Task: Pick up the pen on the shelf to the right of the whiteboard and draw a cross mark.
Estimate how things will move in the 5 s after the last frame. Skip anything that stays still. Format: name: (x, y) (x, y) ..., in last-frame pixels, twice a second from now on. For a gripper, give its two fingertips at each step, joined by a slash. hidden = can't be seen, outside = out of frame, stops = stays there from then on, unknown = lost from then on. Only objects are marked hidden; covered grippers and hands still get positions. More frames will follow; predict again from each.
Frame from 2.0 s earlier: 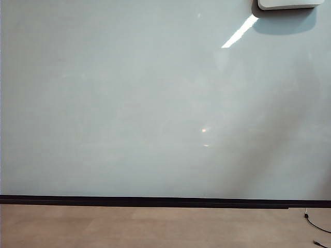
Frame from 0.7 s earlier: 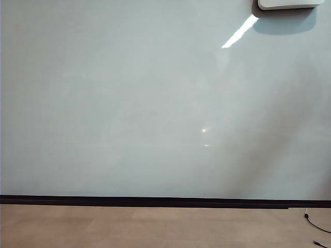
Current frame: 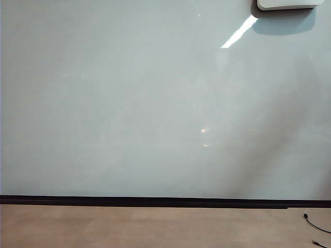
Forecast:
white marker pen with black tip: hidden hidden hidden hidden hidden hidden hidden hidden (309, 101) (266, 80) (224, 86)
robot's right gripper: outside outside outside outside outside outside outside outside outside (272, 69)/(274, 69) (231, 86)/(233, 87)

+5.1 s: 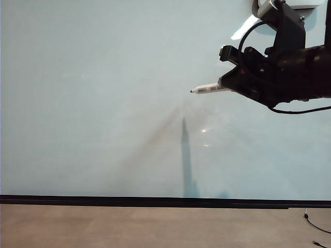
white marker pen with black tip: (215, 88) (208, 84) (213, 87) (221, 94) (231, 103) (237, 108) (239, 113) (230, 117) (199, 121) (200, 117) (207, 112)
robot's right gripper: (222, 84)/(224, 84) (215, 78)/(217, 79) (220, 81)/(221, 82) (228, 88)/(229, 89) (239, 96)/(241, 97) (246, 102)/(248, 103) (255, 107)/(257, 108) (243, 115)/(245, 115) (208, 110)/(210, 110) (203, 107)/(205, 106) (212, 101)/(214, 101)

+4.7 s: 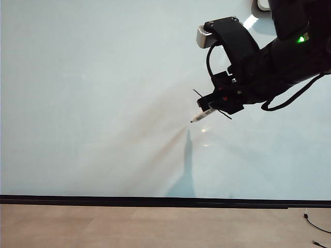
white marker pen with black tip: (205, 113) (209, 111) (211, 108) (214, 99) (218, 88) (228, 77) (234, 70) (248, 65) (284, 67) (315, 73) (329, 83)
robot's right gripper: (208, 103)/(210, 103) (215, 100)/(216, 100) (216, 96)/(218, 95) (218, 84)/(220, 83) (223, 76)/(225, 75) (233, 64)/(235, 63) (240, 53)/(242, 52) (247, 45)/(249, 44) (293, 50)/(295, 49) outside outside

